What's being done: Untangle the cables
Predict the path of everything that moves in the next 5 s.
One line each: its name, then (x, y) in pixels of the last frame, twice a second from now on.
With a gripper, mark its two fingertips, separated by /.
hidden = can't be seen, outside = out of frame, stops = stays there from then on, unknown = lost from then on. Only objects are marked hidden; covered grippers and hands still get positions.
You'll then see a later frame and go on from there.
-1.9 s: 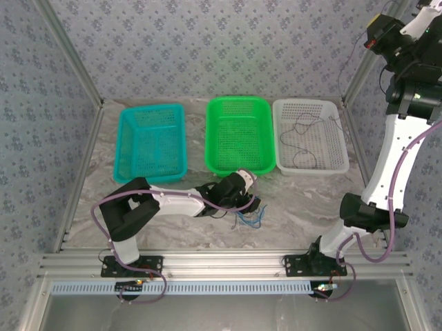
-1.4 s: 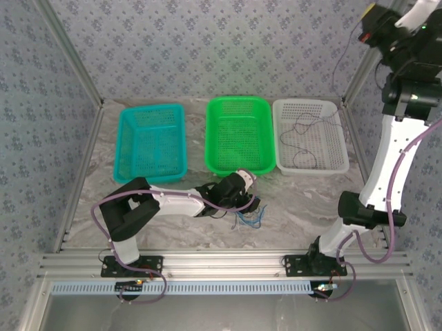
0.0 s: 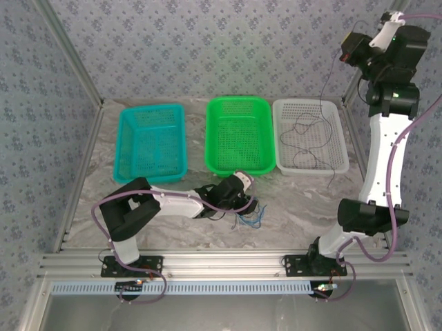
black cable: (323, 116) (314, 135) (310, 146) (308, 151) stops
blue cable: (249, 216) (249, 216) (249, 216) (248, 215) (246, 210) (240, 203) (236, 196) (236, 191) (237, 185) (241, 177) (244, 169)
blue cable: (250, 218) (250, 218) (250, 218) (250, 218) (249, 217) (245, 217) (241, 211) (239, 201) (237, 193) (239, 189) (241, 185)
white cable: (247, 214) (247, 214) (247, 214) (247, 214) (245, 212) (241, 211) (236, 205) (234, 197) (234, 190) (238, 189) (243, 188)
black cable: (244, 212) (244, 212) (244, 212) (244, 212) (244, 211) (240, 208) (236, 202) (234, 194) (234, 188) (238, 186) (242, 184)
robot's left gripper: (244, 195)/(254, 202) (242, 196)/(253, 202) (242, 196)/(252, 202) (242, 195)/(253, 202) (234, 187)/(248, 194) (219, 176)/(235, 181) (223, 175)/(228, 177) (207, 168)/(221, 171) (198, 177)/(217, 185) (218, 176)/(236, 190) (235, 165)/(249, 175)
robot's right gripper: (348, 37)/(348, 37) (327, 74)/(328, 74) (311, 114)/(323, 120) (302, 117)/(320, 123) (277, 176)/(293, 177) (257, 191)/(272, 188) (226, 204)/(242, 191) (224, 189)/(225, 189) (228, 169)/(229, 168) (224, 165)/(224, 164) (234, 154)/(234, 154)

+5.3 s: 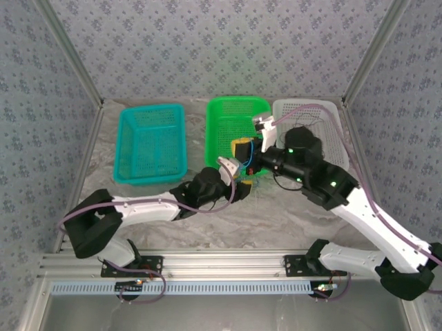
blue cable: (247, 164) (263, 154) (278, 139) (251, 121) (244, 135) (242, 156) stops
blue cable: (242, 183) (242, 192) (244, 203) (242, 209) stops
black cable: (244, 183) (243, 189) (242, 190) (238, 189) stops
robot's left gripper: (239, 174)/(251, 182) (234, 186)/(244, 193) (226, 189)/(237, 197) (221, 186)/(234, 194) (215, 184)/(229, 192) (212, 186)/(227, 193) (210, 189)/(225, 196) (209, 193)/(222, 197) (220, 196)/(230, 202) (231, 201)/(240, 209) (228, 199)/(239, 207)
robot's right gripper: (233, 144)/(233, 144) (253, 123)/(254, 122) (278, 86)/(279, 86) (265, 70)/(265, 70) (247, 94)/(248, 94) (238, 117)/(258, 119) (247, 129)/(266, 127) (255, 175)/(264, 173) (256, 187)/(266, 187) (259, 186)/(270, 187) (260, 185)/(271, 186)

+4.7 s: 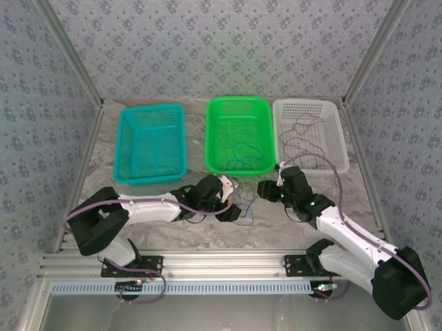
robot's left gripper: (231, 204)/(240, 211) (227, 193)/(238, 201) (228, 198)/(238, 205) (230, 200)/(238, 205) (237, 193)/(237, 193) (221, 186)/(237, 196) (194, 178)/(214, 180) (189, 179)/(210, 181) (188, 180)/(209, 182) (194, 180)/(214, 183) (209, 174)/(228, 180)
robot's right gripper: (259, 186)/(270, 186) (260, 186)/(271, 187) (261, 185)/(271, 186) (262, 186)/(272, 187) (261, 187)/(272, 188) (251, 196)/(265, 192) (232, 210)/(243, 196) (231, 203)/(235, 196) (232, 184)/(233, 184) (238, 163)/(238, 162) (234, 163)/(235, 162)

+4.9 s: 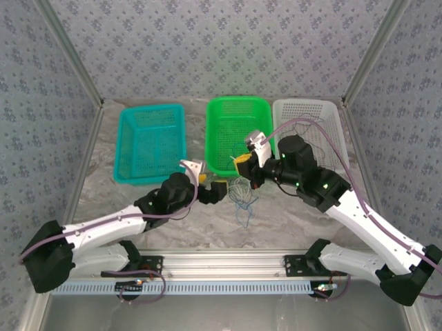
robot's left gripper: (206, 176)/(226, 182) (213, 174)/(227, 175) (224, 177)/(236, 178) (233, 177)/(233, 177) (231, 171)/(231, 171) (233, 169)/(233, 169) (236, 171)/(236, 171) (237, 171)/(237, 171) (233, 167)/(233, 167) stops
robot's right gripper: (235, 163)/(235, 162) (237, 165)/(238, 164) (238, 165)/(238, 164) (240, 165)/(240, 164) (242, 186)/(245, 184) (244, 189)/(260, 179) (242, 179)/(259, 171) (242, 172)/(259, 167) (246, 185)/(257, 183) (250, 185)/(264, 182) (243, 189)/(256, 185)

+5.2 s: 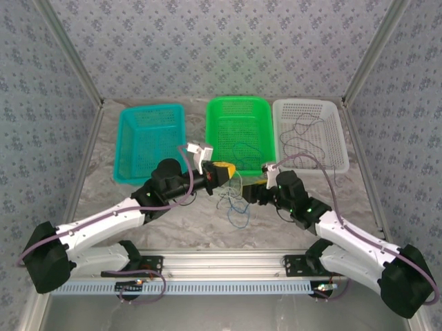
white cable: (234, 189) (235, 189) (235, 190) (238, 199) (240, 202) (241, 204) stops
black cable: (229, 191) (230, 192) (231, 192) (230, 175) (223, 162) (215, 151) (214, 137) (220, 143) stops
robot's left gripper: (234, 167)/(234, 167) (234, 169)/(234, 169) (236, 170)/(236, 170) (222, 157)/(222, 157) (201, 132)/(201, 132) (192, 113)/(192, 113) (201, 112)/(201, 112) (212, 109)/(212, 109) (214, 107)/(214, 107) stops
robot's right gripper: (242, 187)/(255, 184) (245, 182)/(256, 179) (239, 181)/(247, 178) (243, 190)/(243, 189) (250, 207)/(251, 207) (248, 204)/(251, 204) (248, 195)/(266, 192) (245, 188)/(266, 179) (225, 189)/(243, 178) (219, 180)/(236, 170) (209, 179)/(223, 168)

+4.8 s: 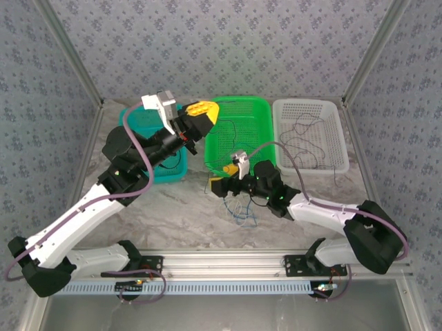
black cable: (222, 141) (222, 141) (222, 141) (224, 141) (226, 137) (226, 135) (226, 132) (224, 129) (214, 123) (221, 118) (253, 114)
robot's left gripper: (216, 106)/(216, 106) (216, 107)/(216, 107) (216, 107)/(216, 107) (217, 106)/(217, 106) (218, 104)/(218, 104) (195, 101)/(195, 101) (207, 101)/(207, 101) (191, 89)/(192, 89) (161, 73)/(162, 73) (151, 47)/(151, 47) (174, 40)/(174, 40)
robot's right gripper: (209, 180)/(224, 169) (212, 177)/(225, 168) (214, 178)/(225, 170) (215, 177)/(226, 170) (218, 175)/(218, 175) (245, 170)/(246, 170) (226, 186)/(227, 186) (244, 183)/(244, 183) (250, 186)/(250, 185) (257, 197)/(258, 196) (280, 181)/(281, 181)

